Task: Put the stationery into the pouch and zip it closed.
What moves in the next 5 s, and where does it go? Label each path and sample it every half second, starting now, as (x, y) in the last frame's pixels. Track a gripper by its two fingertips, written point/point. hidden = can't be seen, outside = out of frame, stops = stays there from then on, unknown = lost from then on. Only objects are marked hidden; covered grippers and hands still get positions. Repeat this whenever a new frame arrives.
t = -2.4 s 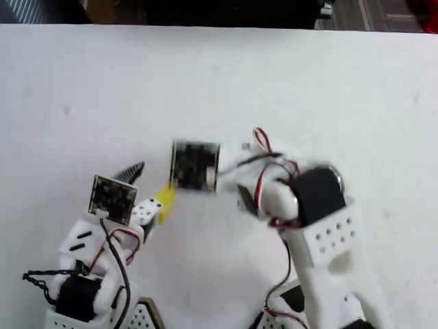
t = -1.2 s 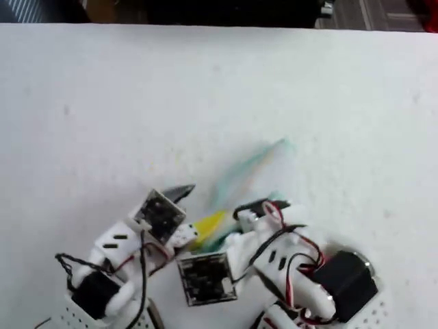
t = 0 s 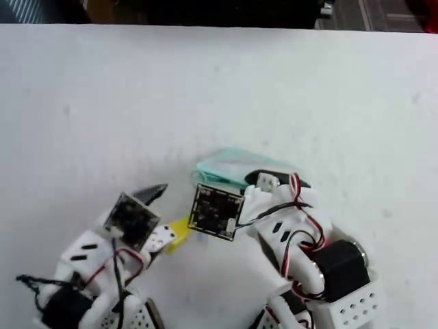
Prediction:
translucent teal zipper pouch: (248, 178) (252, 177) (256, 176) (260, 175) (260, 175) (256, 176) (251, 183) (253, 190) (256, 200) (259, 203) (261, 201)
left gripper: (168, 184)/(198, 215) (140, 183)/(170, 211) (112, 183)/(143, 207) (83, 183)/(116, 204) (133, 140)/(170, 154) (188, 157)/(213, 182) (200, 168)/(222, 199) (204, 175)/(225, 211) (207, 201)/(225, 239) (205, 209)/(223, 248) (200, 205)/(219, 244)
right gripper: (241, 185)/(245, 178) (247, 182)/(251, 175) (253, 179)/(258, 171) (259, 175)/(264, 168) (259, 175)/(264, 168) (252, 180)/(256, 172) (244, 194)/(248, 187) (247, 206)/(250, 198) (250, 204)/(253, 195) (249, 201)/(250, 193) (243, 199)/(244, 190)

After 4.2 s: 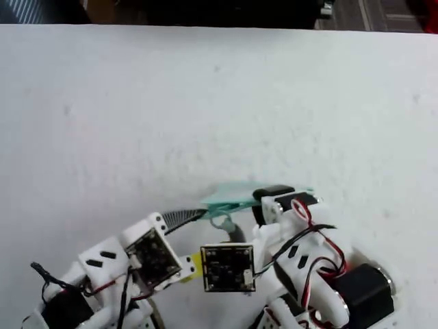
translucent teal zipper pouch: (257, 204) (260, 202) (262, 200) (264, 197) (260, 201) (255, 213) (256, 215) (257, 212) (252, 207) (242, 198) (230, 180)
left gripper: (208, 211)/(225, 250) (203, 207)/(221, 247) (198, 203)/(217, 243) (184, 202)/(206, 235) (182, 199)/(206, 230) (199, 203)/(221, 239) (188, 211)/(213, 246) (190, 208)/(212, 245) (213, 196)/(228, 234) (218, 194)/(228, 216) (210, 184)/(215, 190)
right gripper: (252, 203)/(254, 194) (246, 200)/(248, 192) (241, 198)/(242, 190) (236, 194)/(236, 186) (228, 200)/(228, 193) (225, 209)/(224, 201) (227, 214)/(225, 206) (228, 215)/(227, 207) (223, 210)/(222, 203) (214, 204)/(218, 182) (220, 184)/(235, 140)

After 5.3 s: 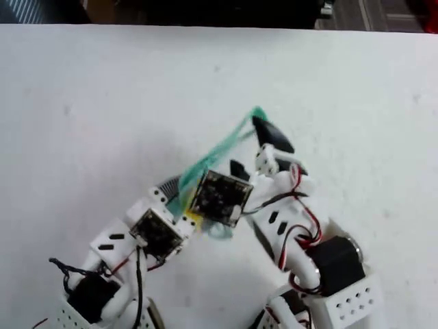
translucent teal zipper pouch: (219, 163) (200, 141) (200, 141) (199, 141) (199, 141) (198, 141) (198, 141) (199, 141) (201, 143) (205, 149) (199, 153)
left gripper: (198, 172)/(204, 175) (186, 158)/(192, 162) (186, 158)/(192, 162) (186, 158)/(192, 161) (185, 158)/(191, 161) (185, 158)/(191, 161) (185, 158)/(191, 161) (184, 158)/(191, 161) (184, 158)/(193, 163) (182, 158)/(201, 168) (184, 162)/(193, 164)
right gripper: (231, 160)/(253, 117) (215, 164)/(241, 133) (204, 164)/(226, 137) (193, 163)/(211, 141) (187, 160)/(199, 146) (185, 160)/(196, 147) (183, 160)/(199, 142) (182, 159)/(198, 142) (186, 156)/(198, 144) (202, 151)/(213, 138) (198, 143)/(209, 130)

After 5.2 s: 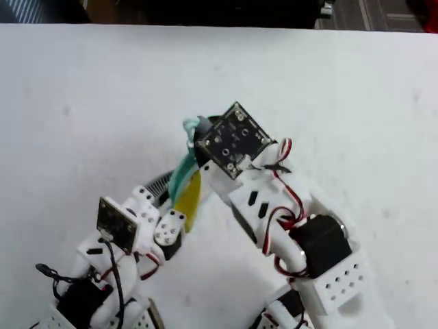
translucent teal zipper pouch: (201, 158) (207, 158) (209, 156) (211, 155) (214, 154) (214, 153) (214, 153) (210, 151) stops
right gripper: (195, 131)/(207, 117) (225, 120)/(232, 110) (253, 103)/(260, 94) (275, 89)/(283, 81) (278, 87)/(286, 79) (279, 86)/(286, 79) (290, 89)/(298, 82) (348, 111)/(360, 105) (405, 132)/(422, 128) (335, 131)/(353, 124) (244, 141)/(266, 129)

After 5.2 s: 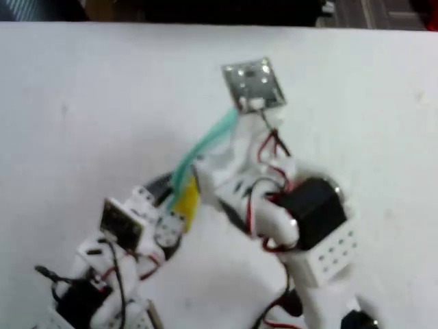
translucent teal zipper pouch: (208, 152) (209, 151) (204, 149) (207, 151) (197, 155) (136, 120) (201, 133) (211, 137) (221, 141) stops
left gripper: (190, 169)/(198, 172) (189, 169)/(198, 172) (188, 168)/(196, 171) (189, 177)/(214, 192) (152, 168)/(189, 182) (109, 155)/(145, 153) (154, 169)/(190, 179) (138, 155)/(166, 159) (123, 141)/(141, 138) (133, 138)/(138, 138) (139, 138)/(143, 139)
right gripper: (208, 145)/(231, 131) (203, 134)/(226, 125) (204, 127)/(216, 123) (210, 123)/(218, 121) (200, 118)/(206, 116) (154, 89)/(160, 85) (241, 97)/(246, 95) (252, 105)/(257, 102) (263, 112)/(268, 110) stops

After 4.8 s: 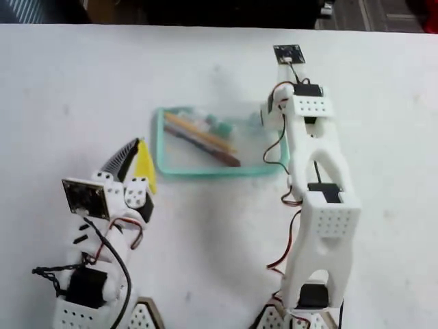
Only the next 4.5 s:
left gripper: (138, 138)/(143, 139) (139, 138)/(143, 139) (140, 139)/(144, 139) (132, 139)/(138, 141) (107, 143)/(114, 146) (66, 160)/(73, 162) (49, 198)/(56, 200) (53, 222)/(59, 223) (83, 192)/(88, 194) (107, 169)/(111, 171)
right gripper: (264, 112)/(269, 110) (265, 113)/(271, 111) (266, 113)/(272, 111) (273, 114)/(282, 112) (293, 115)/(307, 112) (319, 120)/(331, 117) (326, 181)/(334, 178) (325, 228)/(332, 227) (308, 198)/(315, 197) (295, 175)/(300, 174)

